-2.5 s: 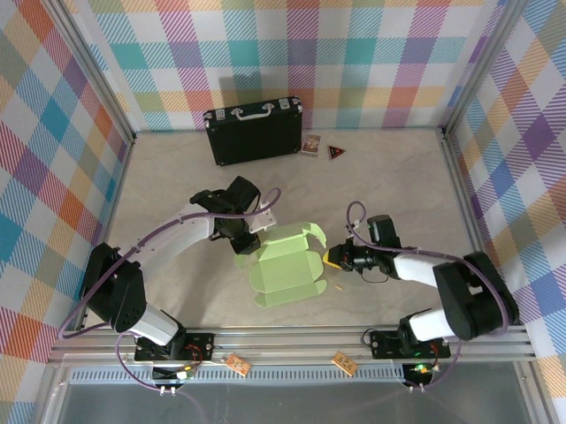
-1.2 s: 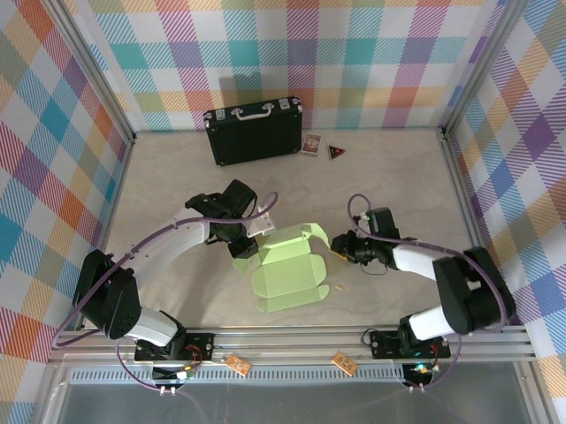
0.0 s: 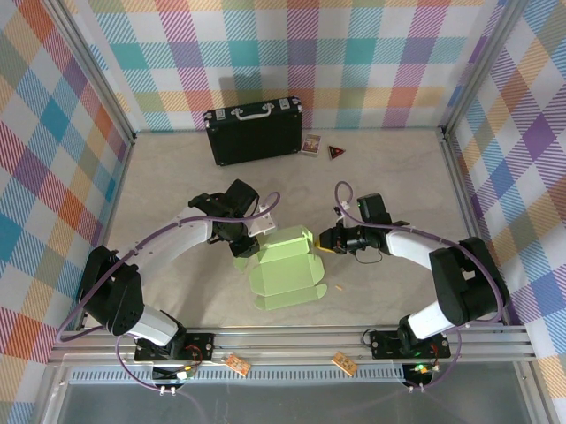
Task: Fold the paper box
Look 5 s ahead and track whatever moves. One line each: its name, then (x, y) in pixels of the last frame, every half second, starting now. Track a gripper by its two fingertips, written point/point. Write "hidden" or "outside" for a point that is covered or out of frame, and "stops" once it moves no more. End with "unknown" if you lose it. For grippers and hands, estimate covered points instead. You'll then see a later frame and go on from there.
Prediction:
light green paper box: (284, 268) (284, 267) (284, 267) (285, 269) (286, 268) (287, 266) (289, 263) (289, 260) stops
robot's right gripper: (315, 245)/(316, 246) (308, 246)/(309, 246) (306, 235)/(311, 232) (309, 248)/(316, 242) (304, 249)/(312, 241) (298, 239)/(305, 231) (298, 230)/(303, 225) (301, 223)/(302, 222) stops

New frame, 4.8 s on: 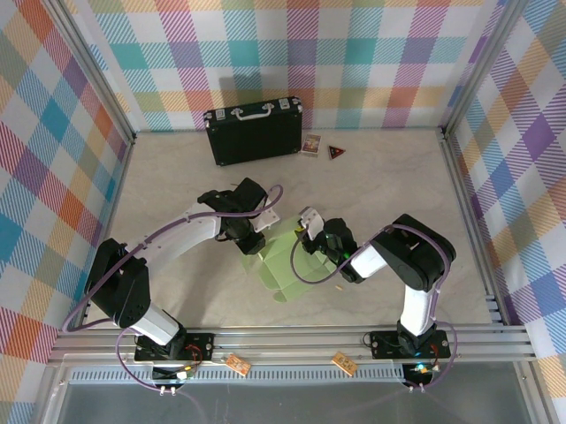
light green paper box: (288, 258) (288, 254) (289, 254) (289, 254) (288, 257) (288, 258) (288, 257) (287, 260) (283, 270) (279, 274) (278, 275)
robot's right gripper: (297, 226)/(300, 223) (299, 220)/(301, 219) (299, 221)/(304, 217) (301, 220)/(303, 219) (300, 224)/(312, 216) (298, 220)/(306, 214) (300, 217)/(303, 215) (297, 229)/(314, 213) (300, 251)/(314, 227) (321, 275)/(324, 241) (312, 275)/(310, 247)

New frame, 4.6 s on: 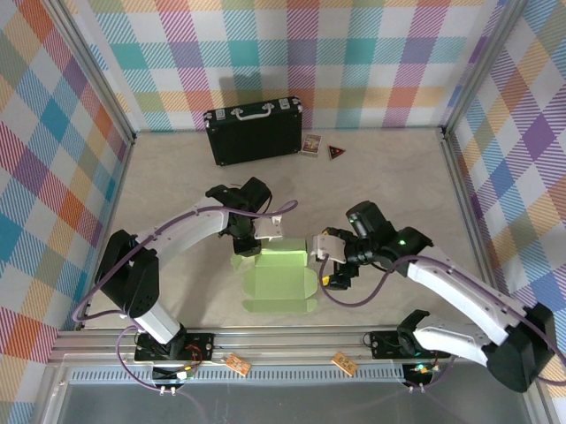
robot's left gripper: (252, 244)/(253, 251) (253, 243)/(254, 250) (252, 243)/(253, 250) (252, 243)/(253, 250) (252, 240)/(254, 251) (243, 200)/(257, 220) (211, 220)/(229, 216) (228, 246)/(235, 244) (241, 255)/(248, 254) (239, 248)/(248, 247) (220, 241)/(233, 238)
robot's right gripper: (321, 279)/(320, 246) (311, 272)/(309, 243) (304, 257)/(301, 234) (304, 256)/(301, 240) (303, 254)/(301, 241) (304, 252)/(302, 239) (305, 251)/(303, 238) (305, 248)/(303, 236) stops

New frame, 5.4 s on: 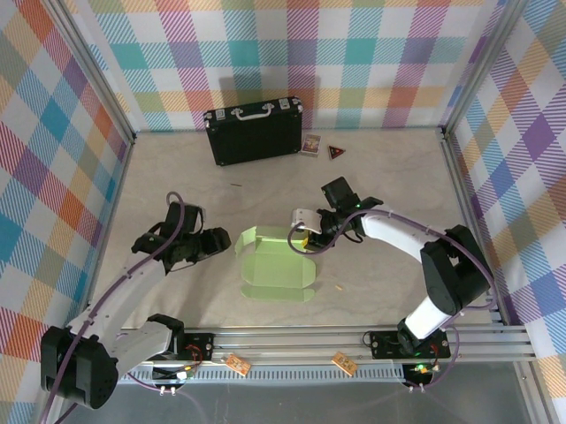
light green paper box: (277, 262) (272, 258) (266, 252) (265, 250) (265, 250) (267, 249) (269, 251) (270, 255) stops
robot's left gripper: (211, 248)/(226, 241) (220, 256)/(234, 248) (220, 246)/(232, 243) (226, 250)/(238, 247) (223, 247)/(237, 242) (203, 247)/(217, 239) (221, 215)/(228, 211) (239, 215)/(240, 214) (246, 222)/(247, 221) (238, 227)/(242, 224) (238, 231)/(243, 229)

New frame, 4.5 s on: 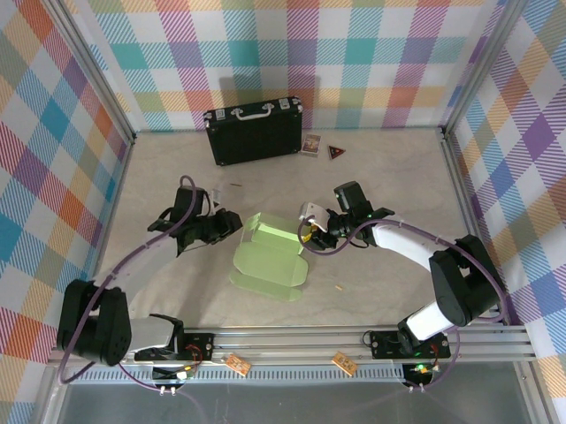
robot's left gripper: (238, 227)/(242, 224) (238, 231)/(244, 229) (249, 233)/(257, 234) (249, 228)/(258, 232) (252, 229)/(261, 236) (256, 235)/(264, 243) (255, 225)/(263, 233) (255, 219)/(263, 225) (256, 214)/(260, 217) stops

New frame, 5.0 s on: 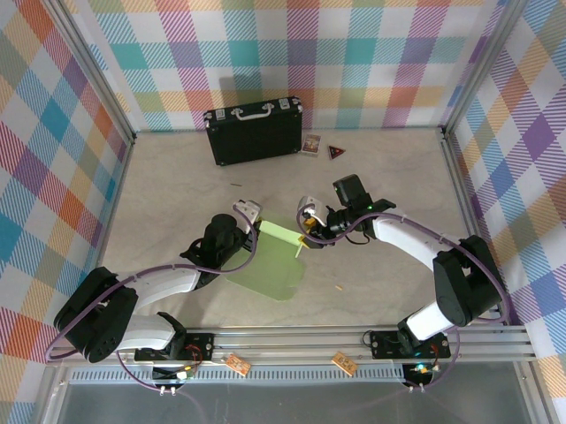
robot's left gripper: (255, 215)/(256, 216) (255, 216)/(256, 217) (251, 217)/(257, 219) (248, 222)/(253, 225) (247, 224)/(253, 226) (247, 225)/(249, 227) (241, 219)/(251, 222) (242, 212)/(252, 216) (248, 215)/(249, 215) (249, 214)/(254, 216) (246, 223)/(250, 225)

